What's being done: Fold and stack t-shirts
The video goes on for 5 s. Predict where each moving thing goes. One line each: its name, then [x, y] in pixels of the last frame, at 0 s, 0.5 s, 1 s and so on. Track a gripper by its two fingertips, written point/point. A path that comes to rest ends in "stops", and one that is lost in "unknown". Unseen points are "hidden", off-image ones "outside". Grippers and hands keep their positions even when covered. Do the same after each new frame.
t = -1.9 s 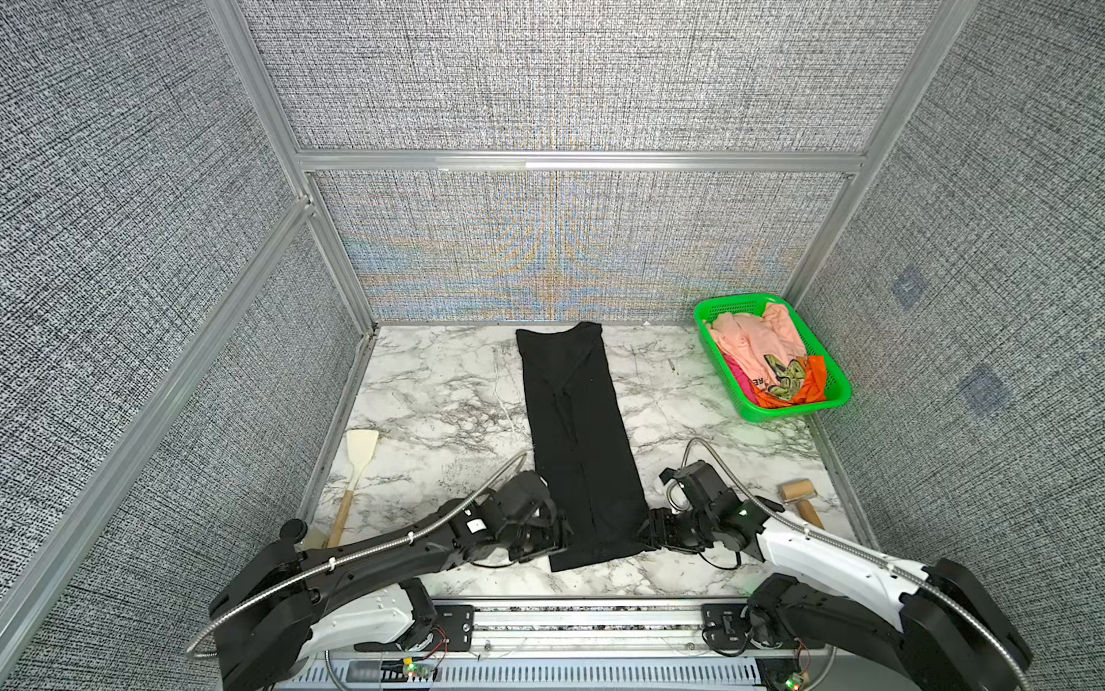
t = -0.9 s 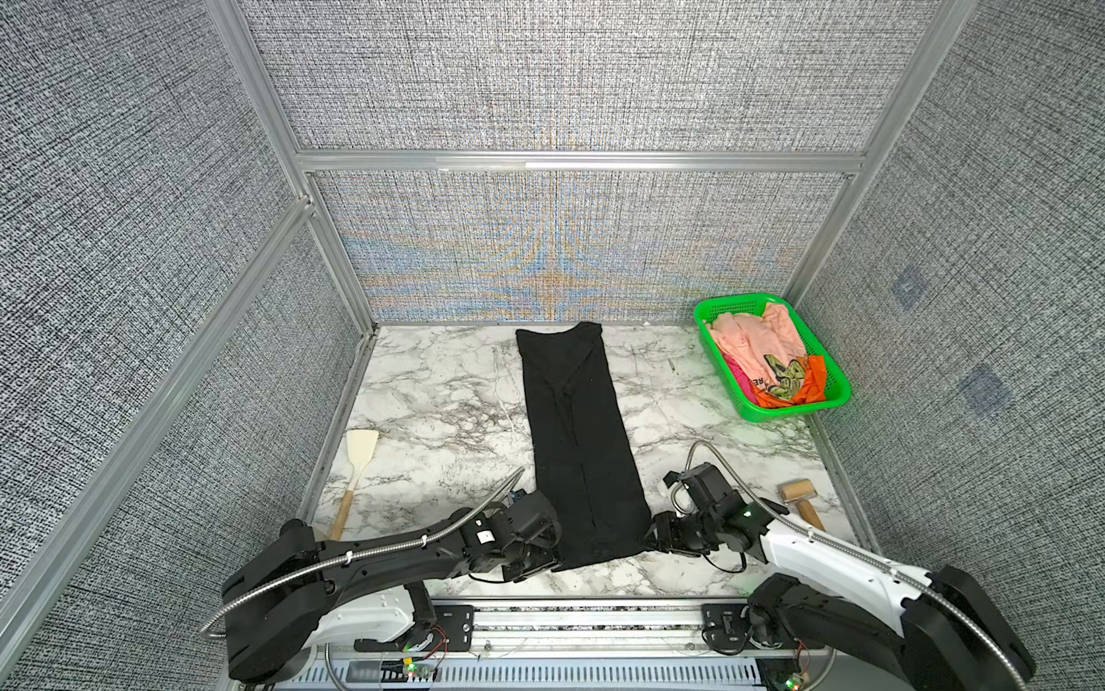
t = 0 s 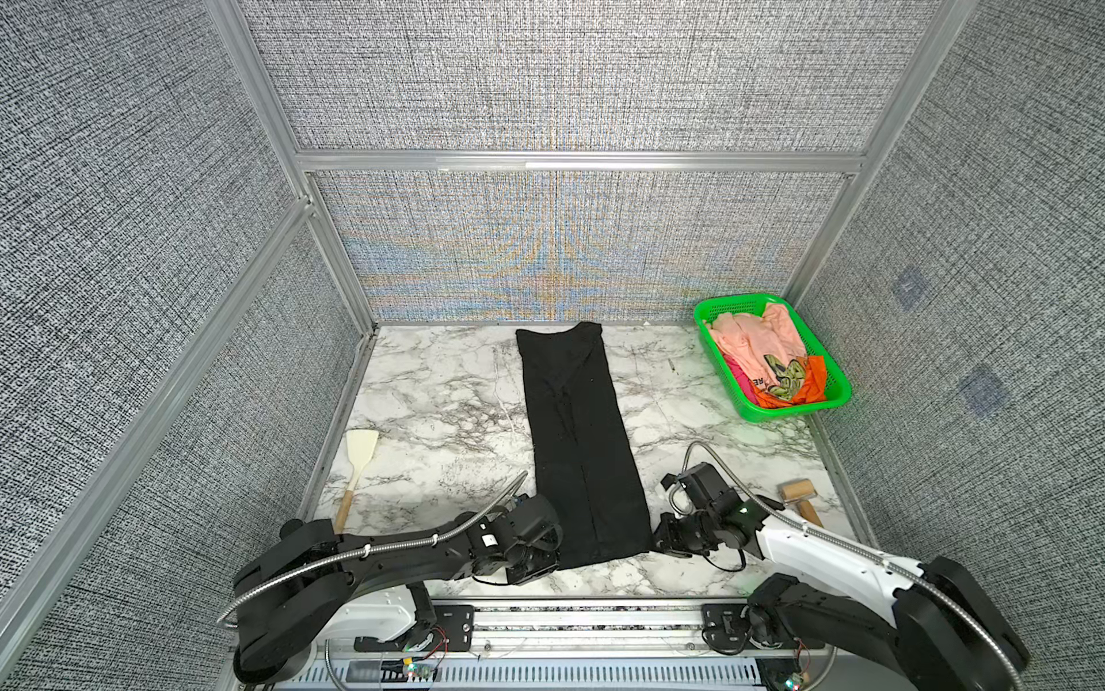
black printed t-shirt: [580, 451] [578, 446] [570, 413] [568, 401] stops
left gripper: [552, 568]/[559, 560] [544, 558]/[549, 551] [533, 496]/[532, 487] [529, 439]/[528, 430] [533, 410]/[531, 402] [533, 400]/[533, 393] [531, 398]/[531, 391] [528, 396]/[528, 389] [529, 397]/[529, 390] [524, 388]/[524, 379] [516, 370]/[521, 355]
right gripper: [653, 549]/[653, 541] [647, 537]/[649, 530] [641, 480]/[642, 472] [631, 431]/[633, 423] [623, 406]/[625, 398] [617, 395]/[619, 388] [614, 390]/[616, 383] [613, 385]/[615, 378] [612, 388]/[614, 379] [610, 384]/[609, 373] [618, 378]/[609, 365]

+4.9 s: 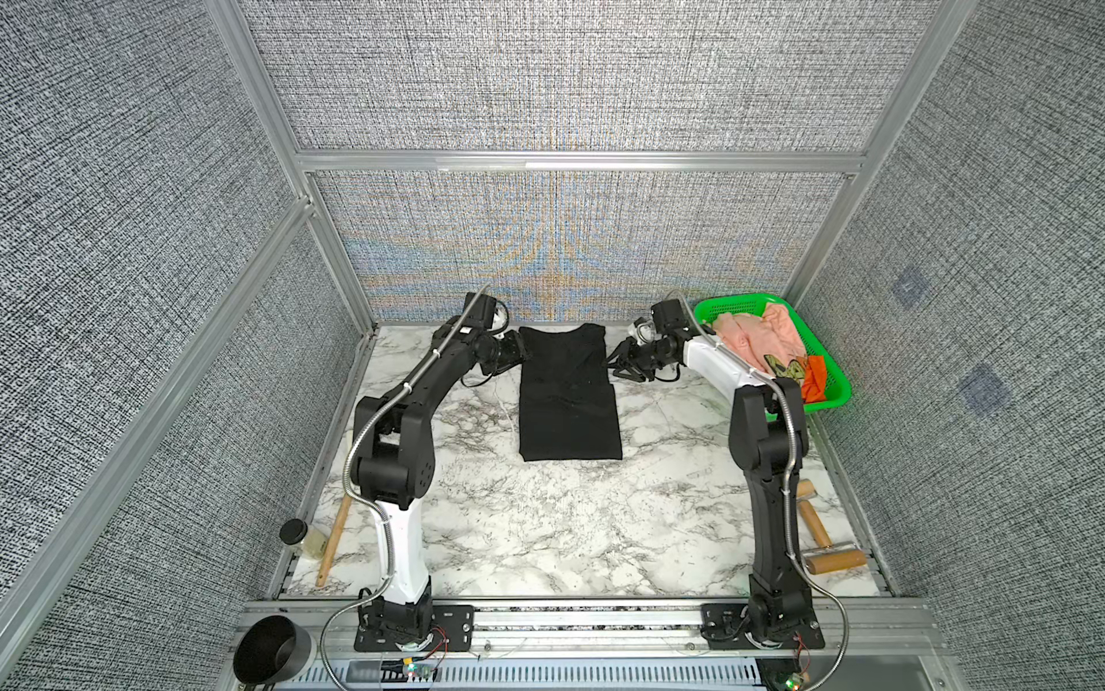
black printed t-shirt: [568, 394] [568, 394] [568, 394] [568, 394] [568, 394] [569, 395] [573, 412] [580, 443] [580, 434] [579, 423] [580, 418]
left gripper: [516, 363]/[521, 347] [517, 415]/[517, 398] [523, 442]/[521, 425] [530, 453]/[528, 439] [532, 454]/[532, 447] [532, 456]/[532, 449] [536, 477]/[535, 468] [542, 511]/[541, 502] [546, 485]/[544, 477] [545, 454]/[544, 446] [542, 430]/[540, 422]
right gripper: [615, 375]/[606, 361] [632, 401]/[621, 389] [627, 430]/[620, 416] [618, 447]/[613, 435] [615, 451]/[615, 442] [620, 452]/[620, 444] [628, 472]/[630, 463] [644, 504]/[644, 496] [641, 476]/[642, 467] [636, 443]/[638, 434] [634, 418]/[635, 409]

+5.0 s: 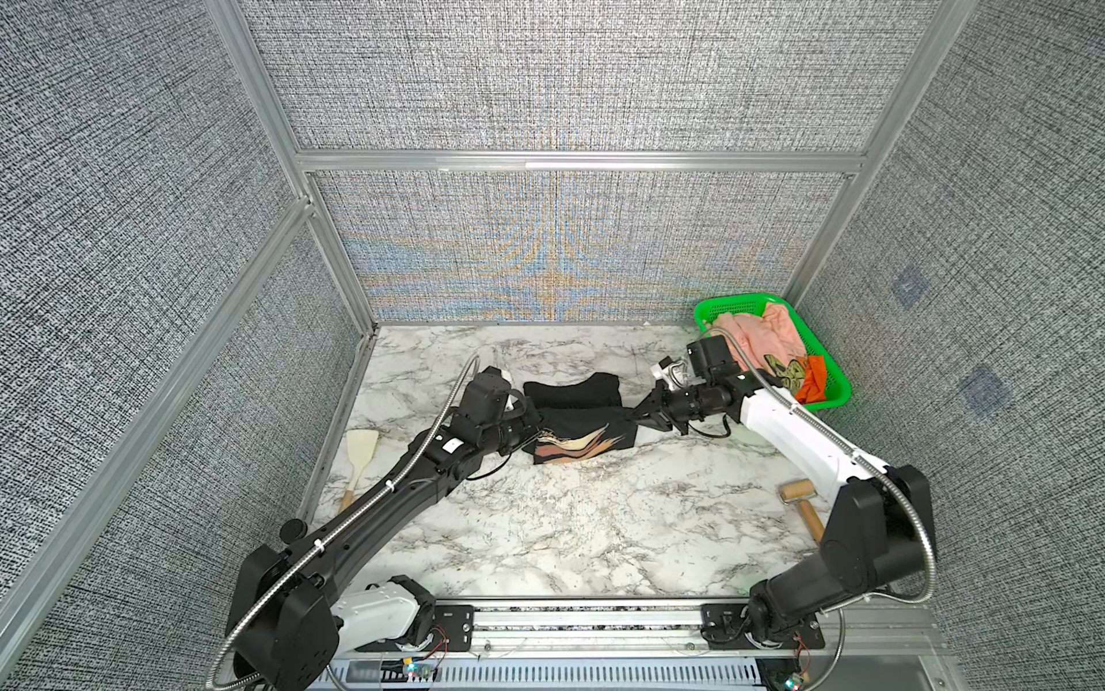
black printed t-shirt: [580, 418] [584, 418] [582, 415] [582, 408] [580, 407] [578, 408] [578, 408] [578, 408] [582, 403] [587, 396] [591, 392]
left gripper: [542, 430]/[540, 422] [537, 415]/[535, 408] [530, 403]/[528, 396] [526, 398]/[525, 389] [516, 396]/[524, 379] [512, 395]/[526, 374] [516, 394]/[528, 376] [520, 393]/[529, 378] [522, 385]/[530, 372] [523, 373]/[529, 361] [544, 357]/[552, 346]
right gripper: [634, 418]/[635, 409] [634, 399]/[635, 390] [623, 375]/[625, 366] [612, 363]/[614, 354] [602, 359]/[594, 347] [596, 361]/[584, 348] [593, 365]/[584, 353] [590, 368]/[584, 357] [596, 365]/[591, 356] [608, 358]/[602, 349] [617, 351]/[608, 342]

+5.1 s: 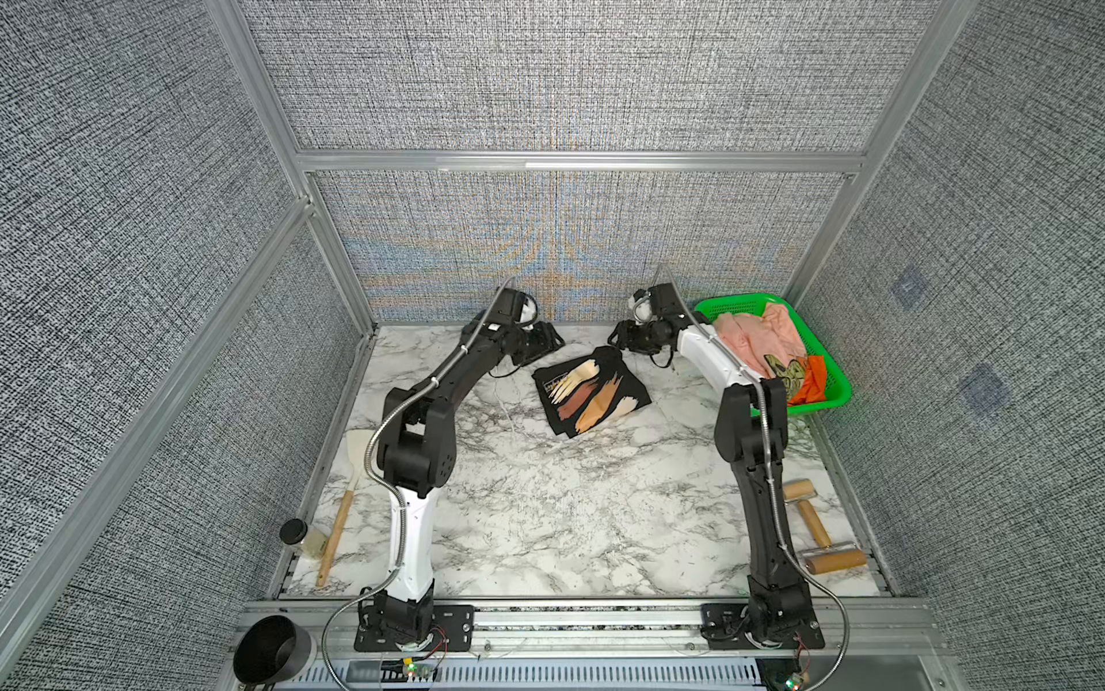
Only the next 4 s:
black printed t-shirt: [591, 392] [591, 392] [551, 384] [470, 385] [406, 370] stops
left gripper: [554, 352]/[565, 342] [606, 378]/[610, 368] [558, 377]/[559, 368] [483, 378]/[483, 368] [426, 366]/[428, 356] [449, 372]/[449, 353] [449, 416]/[432, 403] [446, 438]/[393, 435] [449, 434]/[390, 434]
right gripper: [618, 349]/[608, 340] [642, 380]/[641, 365] [654, 389]/[656, 370] [656, 392]/[658, 371] [658, 385]/[660, 365] [685, 420]/[684, 397] [703, 456]/[704, 434] [710, 437]/[758, 433] [716, 434]/[770, 432]

